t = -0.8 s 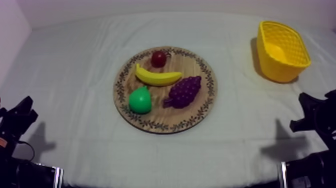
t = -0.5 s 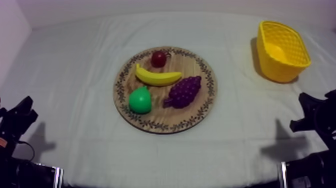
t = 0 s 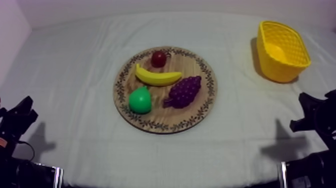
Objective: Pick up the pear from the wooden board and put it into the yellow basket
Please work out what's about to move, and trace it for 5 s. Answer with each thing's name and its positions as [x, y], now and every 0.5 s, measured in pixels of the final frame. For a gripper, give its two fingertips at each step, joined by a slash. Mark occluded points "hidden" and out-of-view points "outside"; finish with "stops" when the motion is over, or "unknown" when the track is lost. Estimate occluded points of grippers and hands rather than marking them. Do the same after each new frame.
robot's right gripper: [302, 91]/[302, 91] [298, 93]/[298, 93] [310, 59]/[310, 59] [294, 4]/[294, 4] [219, 4]/[219, 4] [176, 36]/[177, 36] [166, 48]/[172, 46] [138, 67]/[173, 58] [128, 90]/[161, 78] [126, 99]/[156, 87] [129, 102]/[155, 90]

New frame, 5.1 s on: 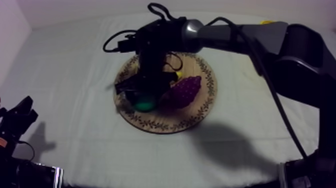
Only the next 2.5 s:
green pear: [144, 99] [159, 87] [213, 60] [268, 34] [269, 42] [267, 46]
robot's right gripper: [131, 101]/[155, 90] [145, 87]/[167, 78] [198, 34]/[221, 32] [255, 23]/[276, 28] [261, 32]/[289, 40] [283, 32]/[299, 35]

